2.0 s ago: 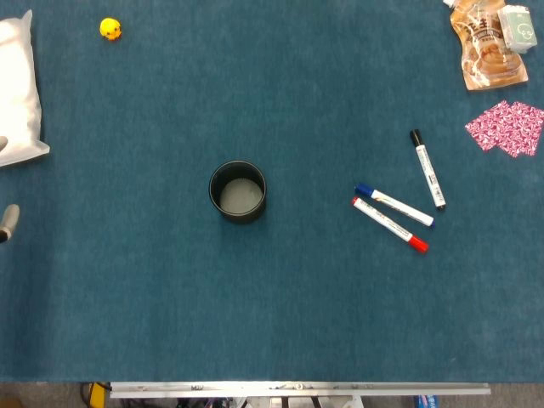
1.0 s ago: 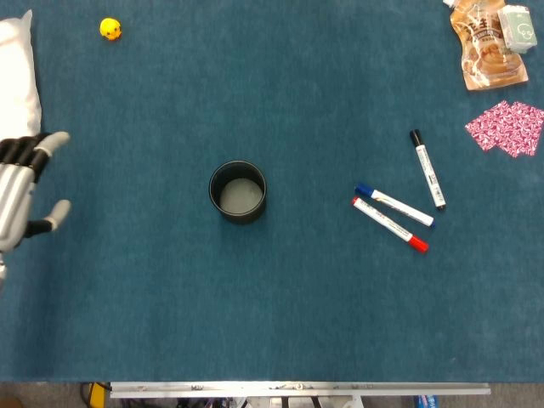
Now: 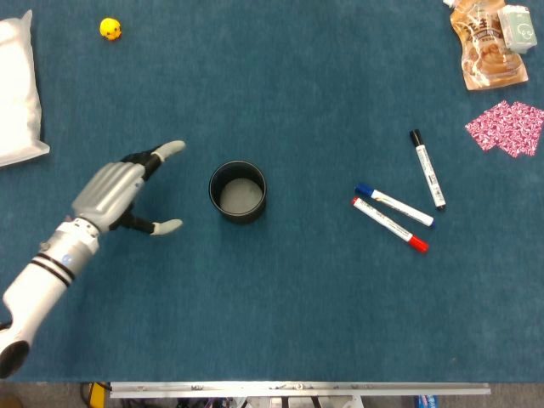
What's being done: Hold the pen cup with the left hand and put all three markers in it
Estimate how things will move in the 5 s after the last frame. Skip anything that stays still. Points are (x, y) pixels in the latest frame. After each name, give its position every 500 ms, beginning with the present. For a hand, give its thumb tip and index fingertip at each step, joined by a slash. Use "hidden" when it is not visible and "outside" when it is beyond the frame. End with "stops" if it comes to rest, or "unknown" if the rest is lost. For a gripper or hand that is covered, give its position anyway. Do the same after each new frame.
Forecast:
black pen cup: (238, 192) (238, 192) (238, 192) (240, 192) (244, 191) (237, 186) (218, 177) (202, 183) (195, 184) (192, 185) (191, 185)
left robot hand: (180, 223)/(184, 145) (207, 224)/(212, 148) (230, 221)/(233, 148) (239, 224)/(242, 151) (247, 221)/(252, 156) (239, 217)/(249, 159) (220, 211)/(231, 148) (205, 217)/(215, 153) (199, 219)/(208, 153) (197, 218)/(205, 152) (196, 218)/(202, 152)
right robot hand: outside outside outside outside outside outside (531, 179)/(517, 141) (483, 197)/(458, 172) (463, 200)/(435, 181) (447, 197)/(420, 180) (436, 193)/(412, 180)

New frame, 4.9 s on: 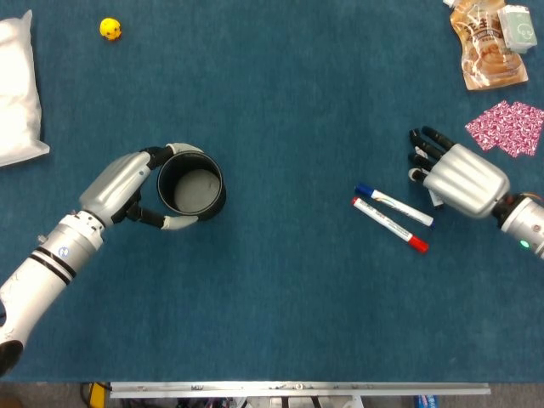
black pen cup: (191, 185) (188, 185) (187, 185) (188, 183) (197, 181) (217, 178) (231, 176) (239, 176) (230, 172) (212, 170) (209, 171)
black-capped marker: (427, 169) (421, 170) (439, 173) (441, 173) (426, 167) (354, 167) (286, 175) (248, 179) (241, 179) (221, 179) (218, 181)
left robot hand: (196, 218)/(203, 152) (193, 218)/(199, 151) (193, 218)/(197, 151) (193, 214)/(197, 147) (202, 213)/(207, 146) (220, 210)/(226, 143) (235, 208)/(239, 139) (242, 208)/(246, 139) (232, 204)/(237, 135) (216, 203)/(219, 134) (213, 205)/(216, 136)
right robot hand: (439, 193)/(413, 178) (428, 192)/(407, 185) (428, 191)/(412, 186) (428, 193)/(414, 183) (418, 188)/(411, 175) (353, 191)/(349, 174) (286, 197)/(284, 178) (247, 195)/(239, 167) (266, 199)/(233, 144) (357, 218)/(335, 196) (398, 228)/(369, 210)

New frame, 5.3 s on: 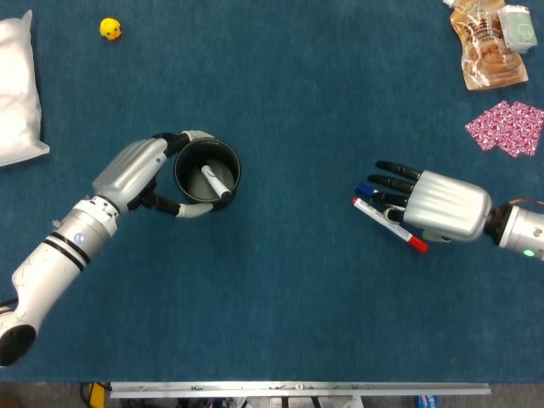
black pen cup: (207, 173) (208, 174) (203, 174) (199, 173) (198, 173) (197, 174) (198, 172) (203, 171) (220, 176) (231, 175) (223, 170)
black-capped marker: (217, 183) (218, 185) (212, 184) (208, 183) (207, 182) (206, 183) (208, 181) (213, 180) (229, 186) (240, 186) (230, 181)
red-capped marker: (390, 224) (390, 224) (387, 225) (383, 226) (384, 229) (387, 229) (372, 207) (347, 180) (295, 165) (251, 172) (232, 175)
blue-capped marker: (395, 205) (395, 205) (395, 205) (395, 205) (401, 196) (403, 191) hidden hidden hidden (413, 175) (413, 175)
left robot hand: (212, 207)/(214, 138) (212, 207)/(216, 139) (207, 207)/(210, 138) (204, 206)/(207, 138) (203, 205)/(207, 137) (202, 206)/(206, 138) (204, 204)/(207, 136) (209, 203)/(213, 135) (223, 209)/(230, 141) (234, 209)/(242, 140) (226, 204)/(232, 134)
right robot hand: (423, 235)/(390, 218) (424, 235)/(392, 223) (405, 235)/(377, 232) (394, 235)/(368, 235) (393, 235)/(370, 236) (391, 237)/(373, 236) (376, 216)/(363, 210) (351, 191)/(343, 179) (303, 177)/(293, 159) (263, 186)/(248, 162) (255, 177)/(235, 141)

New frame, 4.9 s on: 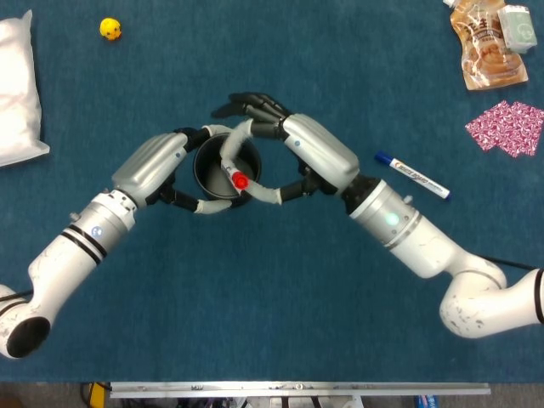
black pen cup: (228, 169) (207, 171) (196, 174) (197, 176) (197, 174) (197, 173) (193, 172) (187, 172) (182, 174) stops
black-capped marker: (236, 180) (211, 186) (201, 189) (202, 189) (201, 188) (202, 187) (198, 186) (192, 186) (188, 187) stops
red-capped marker: (235, 174) (223, 177) (213, 180) (214, 181) (214, 179) (213, 178) (210, 177) (204, 177) (199, 178) stops
blue-capped marker: (413, 175) hidden (413, 175) (413, 175) (413, 175) (413, 175) (410, 180) (402, 195) (395, 208) (396, 209) (399, 209)
left robot hand: (230, 203)/(237, 133) (211, 205)/(216, 136) (201, 208)/(207, 139) (202, 208)/(208, 140) (202, 207)/(207, 138) (202, 206)/(207, 137) (198, 205)/(203, 137) (192, 206)/(197, 138) (188, 207)/(193, 139) stops
right robot hand: (244, 184)/(227, 159) (310, 159)/(282, 96) (416, 174)/(399, 145) (443, 187)/(426, 156) (420, 191)/(417, 157) (394, 181)/(405, 153) (382, 182)/(393, 156) (368, 196)/(376, 169) (367, 204)/(366, 181) (375, 201)/(362, 185) (380, 204)/(368, 187)

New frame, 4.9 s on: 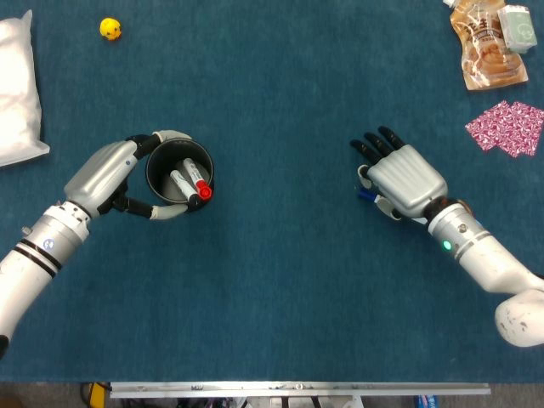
black pen cup: (179, 174) (182, 175) (183, 175) (181, 175) (179, 175) (179, 176) (183, 174) (201, 176) (221, 180) (229, 180) (223, 180)
black-capped marker: (185, 188) (187, 189) (188, 189) (186, 188) (185, 189) (185, 189) (189, 187) (206, 190) (225, 193) (231, 194) (225, 197)
red-capped marker: (197, 178) (200, 180) (200, 179) (198, 179) (197, 180) (197, 180) (200, 178) (217, 182) (236, 187) (241, 189) (234, 192)
blue-capped marker: (398, 209) (405, 211) (404, 212) (403, 212) (405, 206) (401, 201) (375, 184) (303, 161) (223, 164) (214, 178) (206, 183)
left robot hand: (186, 207)/(191, 139) (188, 208)/(194, 139) (189, 208)/(194, 139) (187, 208)/(192, 139) (186, 208)/(191, 140) (185, 208)/(191, 140) (189, 206)/(195, 137) (205, 210)/(213, 140) (223, 213)/(232, 143) (229, 214)/(239, 144) (225, 213)/(234, 144)
right robot hand: (377, 201)/(366, 186) (390, 218)/(376, 190) (397, 219)/(386, 193) (394, 218)/(384, 198) (390, 216)/(381, 203) (388, 213)/(379, 201) (365, 195)/(359, 184) (299, 169)/(292, 155) (223, 174)/(214, 157) (216, 185)/(199, 153) (260, 173)/(223, 88)

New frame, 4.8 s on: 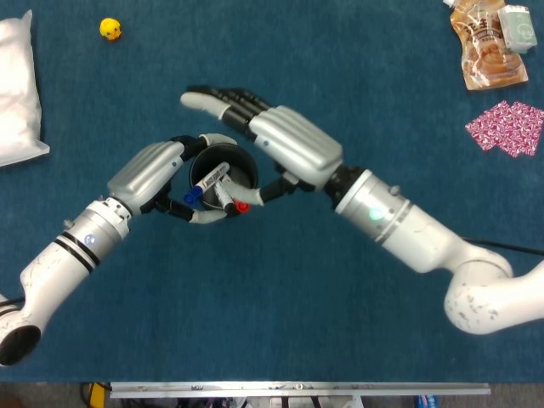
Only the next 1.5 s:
blue-capped marker: (207, 183) (206, 184) (208, 187) (220, 184)
left robot hand: (225, 213)/(235, 143) (223, 212)/(233, 145) (225, 213)/(233, 150) (218, 213)/(224, 141)
right robot hand: (223, 184)/(182, 99) (317, 158)/(284, 72) (383, 147)/(359, 61) (417, 144)/(400, 60)

